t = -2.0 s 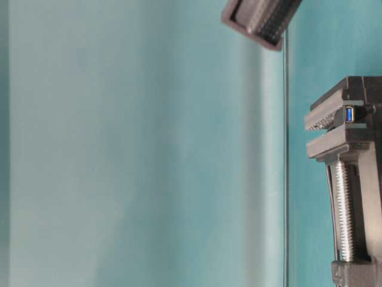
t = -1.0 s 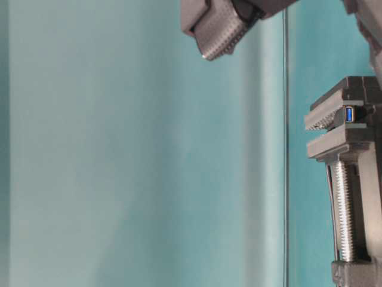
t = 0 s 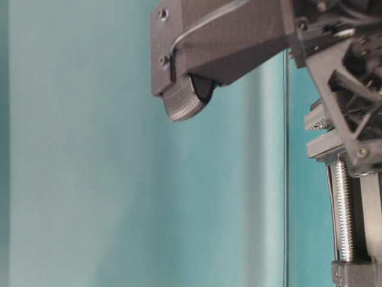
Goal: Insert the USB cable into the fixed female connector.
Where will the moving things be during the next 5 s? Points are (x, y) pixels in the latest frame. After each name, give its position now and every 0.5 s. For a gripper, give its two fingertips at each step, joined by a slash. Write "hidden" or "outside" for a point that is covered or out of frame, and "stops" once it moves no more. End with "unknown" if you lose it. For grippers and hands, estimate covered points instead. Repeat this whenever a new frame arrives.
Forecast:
right gripper: (369, 124)/(370, 114) (366, 124)/(368, 114) (364, 124)/(365, 114) (363, 124)/(364, 114) (362, 124)/(363, 114) (359, 124)/(360, 114) (356, 124)/(357, 114) (354, 124)/(356, 114) stops

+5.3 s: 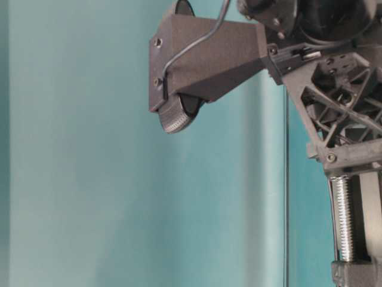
right gripper: (353, 123)/(355, 112) (355, 121)/(356, 111) (354, 121)/(355, 111) (363, 119)/(364, 108) (372, 116)/(373, 105) outside outside outside outside outside outside

